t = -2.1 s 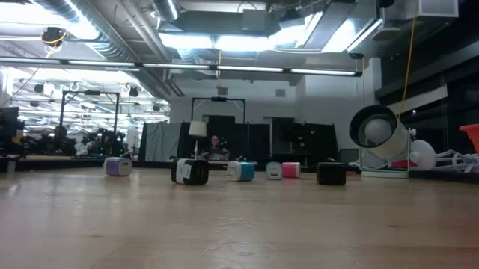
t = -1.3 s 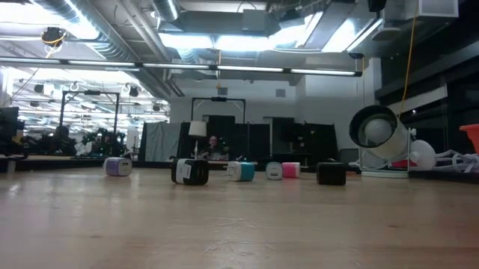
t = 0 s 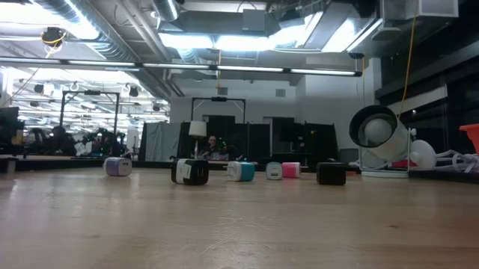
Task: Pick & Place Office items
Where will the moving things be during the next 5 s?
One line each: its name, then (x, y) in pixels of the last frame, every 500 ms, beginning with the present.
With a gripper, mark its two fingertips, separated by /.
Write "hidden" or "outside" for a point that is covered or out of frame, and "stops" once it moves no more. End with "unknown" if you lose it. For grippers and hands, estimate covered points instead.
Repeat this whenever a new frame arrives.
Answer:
black USB charger: (331, 173) (331, 173) (331, 173) (331, 173) (331, 173) (325, 173) (325, 153) (365, 57) (458, 43) (472, 62) hidden
robot's left gripper: (185, 4)/outside (185, 10)/outside (176, 31)/(206, 6) (164, 51)/(196, 26) (161, 56)/(193, 31) (157, 53)/(189, 27) (156, 53)/(188, 28) (153, 48)/(184, 21) (145, 41)/(177, 9) (135, 36)/outside (134, 35)/outside
robot's right gripper: outside (343, 67)/(337, 77) (335, 103)/(325, 106) (331, 150)/(315, 147) (328, 170)/(317, 165) (331, 181)/(327, 179) (327, 147)/(324, 157) outside/(369, 19) outside outside outside

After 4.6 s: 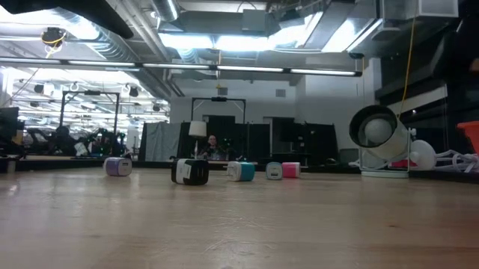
pink USB charger: (290, 170) (290, 170) (290, 170) (290, 170) (290, 170) (291, 170) (292, 170) (293, 170) (294, 159) (298, 108) (332, 54)
orange plastic bin: (472, 139) (471, 144) (469, 149) stops
robot's left gripper: (134, 36)/outside (134, 34)/outside (140, 33)/outside (148, 36)/(181, 1) (164, 56)/(198, 29) (165, 57)/(199, 31) stops
robot's right gripper: outside outside/(435, 63) (284, 91)/(299, 110) (306, 122)/(310, 127) (301, 151)/(305, 154) (272, 140)/(278, 145) (283, 158)/(289, 161) (286, 177)/(293, 178) (286, 177)/(290, 178) (271, 122)/(274, 131) (321, 47)/(320, 64)

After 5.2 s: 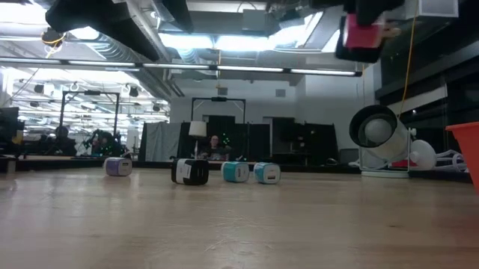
black charger with white label: (190, 172) (190, 172) (190, 172) (190, 172) (190, 172) (190, 172) (189, 171) (188, 171) (276, 105) (374, 37) (429, 33)
robot's left gripper: (160, 59)/(193, 35) (171, 51)/(202, 21) (172, 50)/(203, 19) (172, 53)/(203, 23) (183, 79)/(204, 60) (198, 108)/(185, 106) (199, 162)/(181, 165) (196, 186)/(187, 186) (282, 128)/(286, 119) (384, 9)/outside outside
robot's right gripper: (364, 20)/(359, 44) outside outside outside outside/(377, 45) outside/(300, 19) outside/(297, 17) outside outside outside outside

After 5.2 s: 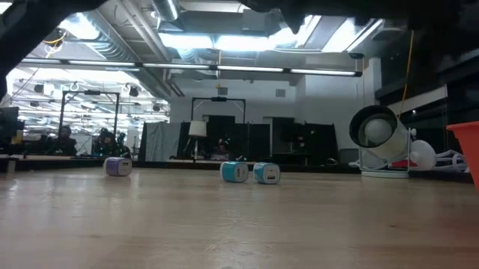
black charger with white label: (443, 46) (463, 96) hidden hidden hidden hidden hidden hidden hidden hidden hidden
purple and white USB charger: (117, 167) (117, 167) (117, 167) (117, 167) (117, 167) (117, 167) (116, 167) (115, 167) (147, 160) (251, 112) (349, 65)
robot's left gripper: outside outside outside (291, 94)/(293, 83) (216, 108)/(210, 99) (146, 132)/(134, 132) (127, 162)/(109, 166) (120, 176)/(102, 178) (144, 171)/(141, 169) (280, 59)/(282, 46) (355, 47)/(359, 32)

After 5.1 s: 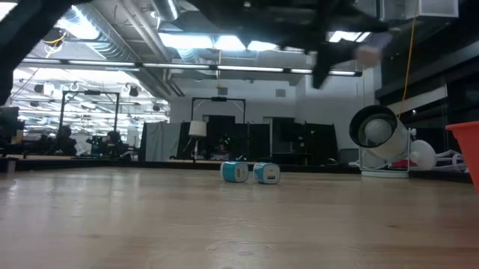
purple and white USB charger: (368, 55) (478, 188) (474, 191) stops
teal and white USB charger: (266, 173) (266, 173) (266, 173) (266, 173) (266, 173) (257, 173) (251, 173) stops
robot's left gripper: (385, 45)/(389, 28) outside (432, 92)/(437, 74) (323, 156)/(313, 155) (289, 163)/(274, 163) (274, 170)/(258, 169) (260, 187)/(243, 188) (307, 130)/(304, 129) (243, 129)/(261, 129) (245, 129)/(270, 128) (238, 154)/(266, 157)

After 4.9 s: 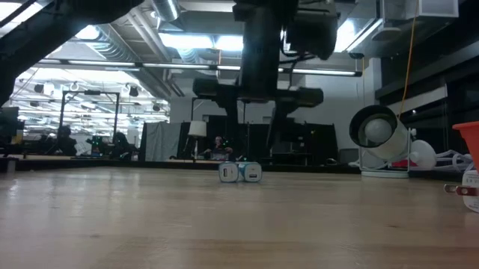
teal and white USB charger: (250, 172) (250, 172) (248, 172) (256, 172) (258, 172) stops
robot's left gripper: (238, 151)/(265, 153) (248, 159)/(274, 160) (247, 166)/(274, 168) (241, 166)/(268, 169) (244, 166)/(269, 168) (253, 157)/(279, 158) (267, 141)/(271, 144) (272, 148)/(267, 150) (270, 152)/(263, 152) (267, 173)/(260, 174) (266, 187)/(264, 187)

